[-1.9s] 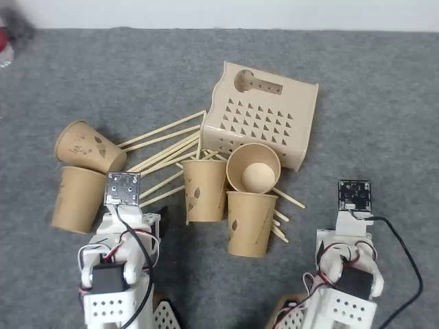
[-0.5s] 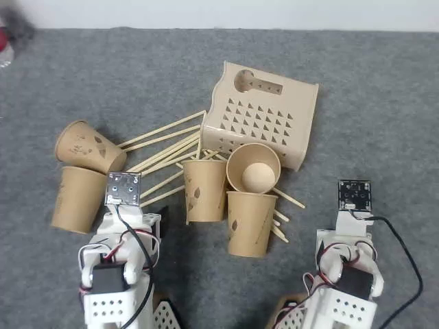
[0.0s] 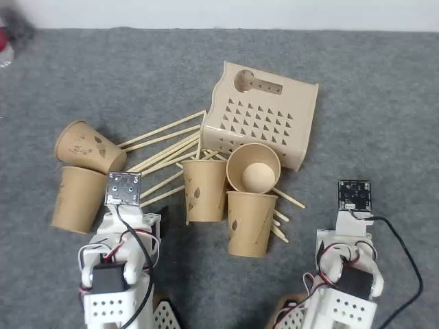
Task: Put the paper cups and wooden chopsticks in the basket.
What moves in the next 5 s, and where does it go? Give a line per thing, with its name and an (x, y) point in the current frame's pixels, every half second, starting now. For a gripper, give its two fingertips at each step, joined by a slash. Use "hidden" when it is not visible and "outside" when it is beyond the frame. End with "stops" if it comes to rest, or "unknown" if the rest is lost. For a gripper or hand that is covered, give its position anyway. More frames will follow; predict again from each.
left gripper: (136, 206)/(166, 206) (136, 206)/(166, 206) (136, 206)/(166, 206) (136, 206)/(166, 206) (136, 206)/(166, 206) (137, 203)/(172, 207) (134, 183)/(175, 184) (131, 177)/(170, 177) (128, 176)/(165, 175) (125, 175)/(159, 172) (126, 175)/(160, 172)
right gripper: (340, 216)/(345, 217) (340, 216)/(345, 217) (340, 216)/(345, 217) (340, 216)/(345, 217) (340, 216)/(345, 217) (340, 216)/(345, 217) (339, 214)/(346, 215) (337, 191)/(346, 189) (334, 162)/(346, 158) (331, 133)/(346, 126) (282, 106)/(300, 100)

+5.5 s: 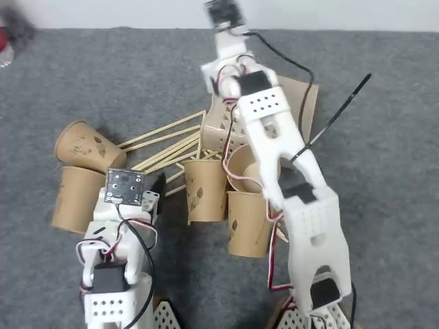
beige plastic basket: (261, 117) (257, 119) (253, 121) (248, 123) (247, 124) (251, 121) (261, 107) (279, 90) (348, 78) (348, 138) (368, 140)
brown paper cup: (254, 169) (253, 172) (252, 175) (253, 178) (253, 179) (256, 178) (264, 176) stops
brown paper cup: (250, 223) (250, 226) (249, 229) (249, 230) (249, 230) (252, 230) (257, 229) stops
brown paper cup: (206, 190) (206, 191) (205, 191) (205, 193) (205, 194) (208, 196) (213, 200) (210, 202) stops
wooden chopstick: (197, 169) (196, 173) (194, 177) (193, 180) (193, 180) (194, 182) (196, 185) (190, 180) (180, 174) stops
right gripper: (221, 81)/(241, 74) (221, 85)/(240, 80) (221, 90)/(238, 86) (220, 94)/(232, 90) (216, 95)/(224, 92) (218, 96)/(223, 93) (242, 86)/(247, 84) (290, 68)/(296, 67) (379, 63)/(384, 64) (385, 118)/(391, 120) (402, 120)/(410, 124)

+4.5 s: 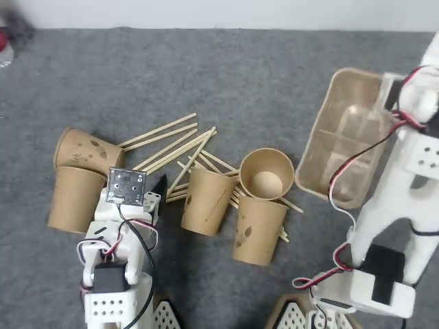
beige plastic basket: (348, 138) (368, 140) stops
brown paper cup: (267, 175) (267, 175) (267, 175) (267, 175) (267, 175) (268, 173) (281, 140) (346, 91) (363, 97) (381, 103) (394, 108)
right gripper: (385, 118)/(391, 120) (402, 120)/(410, 124) (398, 108)/(413, 117) (259, 159)/(277, 145) (271, 170)/(289, 155) (280, 162)/(286, 156) (300, 134)/(305, 129) (365, 100)/(372, 97) (352, 114)/(363, 108) (339, 127)/(354, 120) (319, 146)/(336, 136)

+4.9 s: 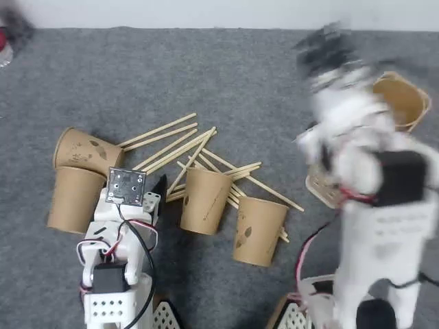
brown paper cup: (259, 230) (257, 230) (256, 231) (257, 232) (258, 233) (255, 236) (298, 138) (383, 106) (411, 101) (400, 103) (396, 105)
right gripper: (329, 138)/(346, 129) (280, 178)/(294, 165) (241, 209)/(253, 194) (248, 209)/(257, 195) (255, 210)/(260, 196) (252, 211)/(256, 203) (300, 151)/(305, 146) (379, 128)/(384, 125) (400, 119)/(406, 116) (389, 116)/(402, 106) (300, 146)/(314, 130)

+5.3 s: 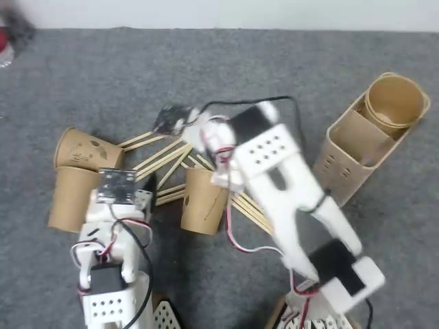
brown paper cup: (205, 200) (204, 199) (196, 212) (209, 151) (303, 108) (402, 99) (407, 93) (410, 96) (406, 99) (399, 102) (399, 101)
left gripper: (121, 175)/(154, 171) (106, 175)/(138, 167) stops
right gripper: (213, 175)/(224, 158) (202, 182)/(209, 166) (193, 189)/(196, 182) (207, 163)/(211, 157) (304, 128)/(309, 123) (396, 116)/(401, 112) (394, 110)/(399, 106) (398, 104)/(404, 100) (396, 108)/(401, 104) (390, 114)/(395, 110) (388, 111)/(399, 103)

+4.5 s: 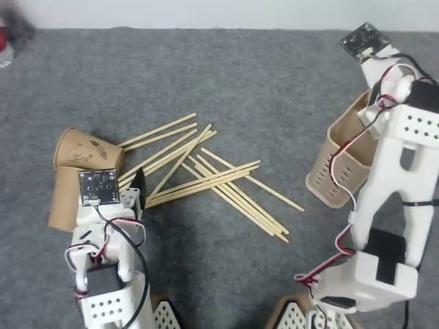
brown paper cup: (88, 153) (88, 153) (88, 153) (88, 153) (88, 153) (88, 153) (88, 153) (88, 153) (91, 152) (112, 154) (144, 156)
left gripper: (108, 175)/(141, 167) (108, 175)/(141, 167) (108, 175)/(141, 167) (108, 175)/(141, 167) (107, 174)/(141, 166) (106, 174)/(140, 166) (75, 154)/(109, 144) (42, 144)/(56, 129) (52, 150)/(59, 137) (96, 153)/(103, 144) (154, 156)/(160, 152)
right gripper: (390, 114)/(395, 110) (388, 111)/(399, 103) (386, 107)/(403, 95) (392, 106)/(407, 98) (373, 117)/(390, 109) (322, 138)/(342, 130) (290, 186)/(306, 179) (284, 204)/(297, 197) stops

